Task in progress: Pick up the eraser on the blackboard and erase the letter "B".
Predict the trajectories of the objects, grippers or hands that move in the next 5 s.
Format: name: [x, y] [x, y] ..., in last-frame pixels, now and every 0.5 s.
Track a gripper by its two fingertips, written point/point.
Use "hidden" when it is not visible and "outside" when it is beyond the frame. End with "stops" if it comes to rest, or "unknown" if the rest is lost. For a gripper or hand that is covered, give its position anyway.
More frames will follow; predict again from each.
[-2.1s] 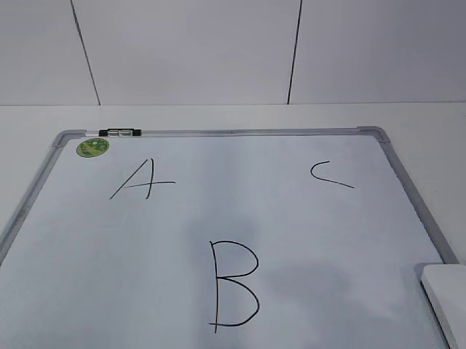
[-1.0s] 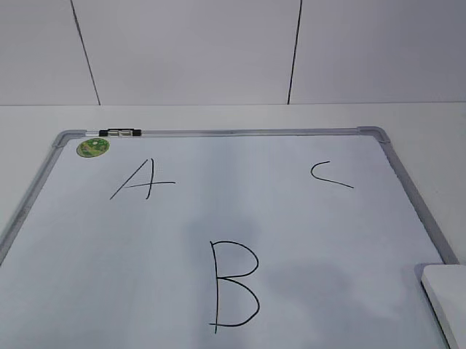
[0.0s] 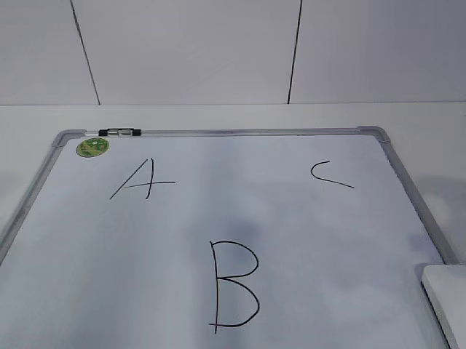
robot's left gripper: outside outside [8, 183]/[25, 183] [33, 207]/[48, 207] [40, 209]/[55, 209] [42, 208]/[54, 209] [50, 208]/[51, 208] stops
robot's right gripper: outside outside outside outside outside outside outside outside outside [440, 319]/outside [444, 319]/outside

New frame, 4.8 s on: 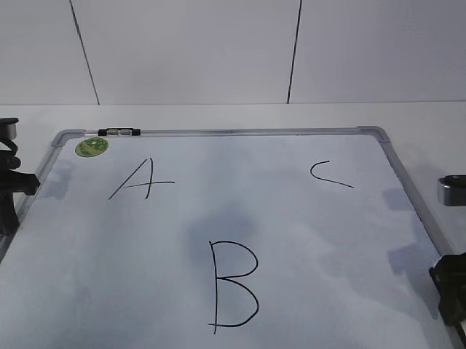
robot's right gripper: [446, 321]/outside [436, 314]/outside [439, 309]/outside [435, 308]/outside [435, 307]/outside [431, 307]/outside [447, 304]/outside [442, 300]/outside [435, 305]/outside [430, 310]/outside [430, 317]/outside

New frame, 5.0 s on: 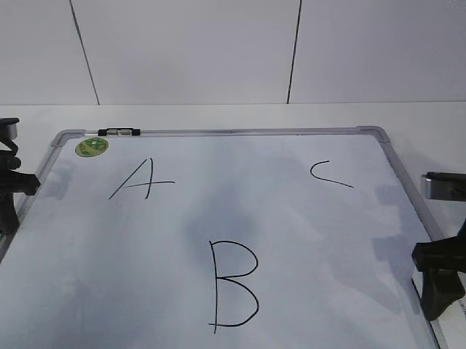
white eraser: [460, 316] [460, 316] [460, 316] [460, 316] [458, 309] [453, 287] [412, 270] [323, 264] [269, 278] [237, 293] [216, 307]
robot's right gripper: [430, 317]/outside [432, 324]/outside [430, 319]/outside [433, 327]/outside [435, 327]/outside [431, 297]/outside [396, 265]/[442, 256] [292, 269]/[331, 250] [226, 293]/[261, 265] [202, 310]/[239, 282] [185, 339]/[216, 295]

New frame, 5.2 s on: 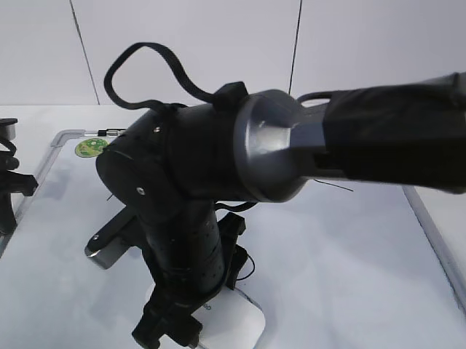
white eraser: [208, 313] [224, 286] [246, 253] [265, 231] [260, 228] [203, 278] [163, 314] [184, 293] [236, 253] [294, 213] [346, 158]
robot's right gripper: [185, 338]/[215, 293] [201, 305]/[232, 268] [232, 266]/[264, 241] [255, 238]/[287, 219] [242, 244]/[272, 220] [154, 318]/[189, 281] [135, 344]/[173, 302] [166, 308]/[203, 278] [221, 256]/[254, 237] [264, 216]/[297, 199] [312, 158]/[354, 143]

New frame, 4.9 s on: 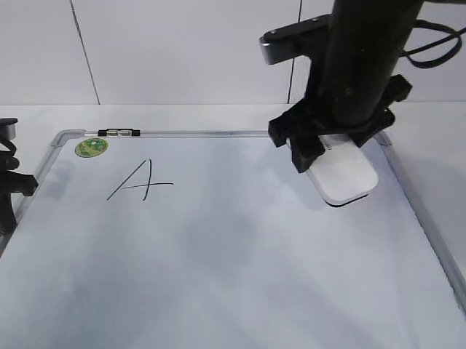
white eraser: [333, 161] [404, 142] [424, 154] [411, 187] [405, 201] [404, 205] [404, 211] stops
robot's right gripper: [299, 161]/[339, 146] [380, 138]/[426, 129] [400, 157]/[444, 156] [386, 185]/[426, 182] [384, 198]/[423, 195] [381, 206]/[420, 205] [382, 210]/[421, 209] [383, 210]/[422, 209] [383, 211]/[424, 211] [383, 212]/[424, 211] [383, 217]/[432, 216]

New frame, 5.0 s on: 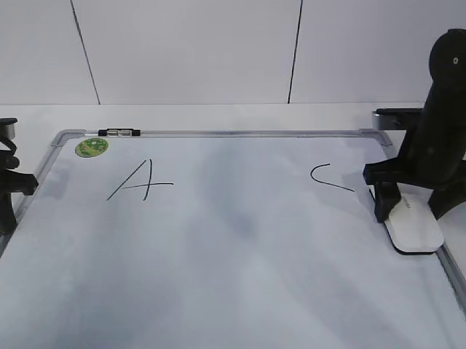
robot's left gripper: [48, 209]/[50, 209] [48, 209]/[50, 209] [48, 209]/[49, 209] [47, 210]/[49, 210] [47, 213]/[49, 213] [47, 216]/[49, 216] [42, 216]/[53, 216] [39, 215]/[55, 215] [11, 210]/[29, 212] outside/[12, 230] outside
robot's right gripper: [382, 216]/[431, 216] [388, 213]/[439, 212] [387, 185]/[432, 185] [390, 146]/[437, 149] [397, 131]/[445, 135] [396, 132]/[444, 136] [396, 132]/[444, 136] [396, 132]/[444, 136] [394, 127]/[442, 133] [430, 73]/outside outside

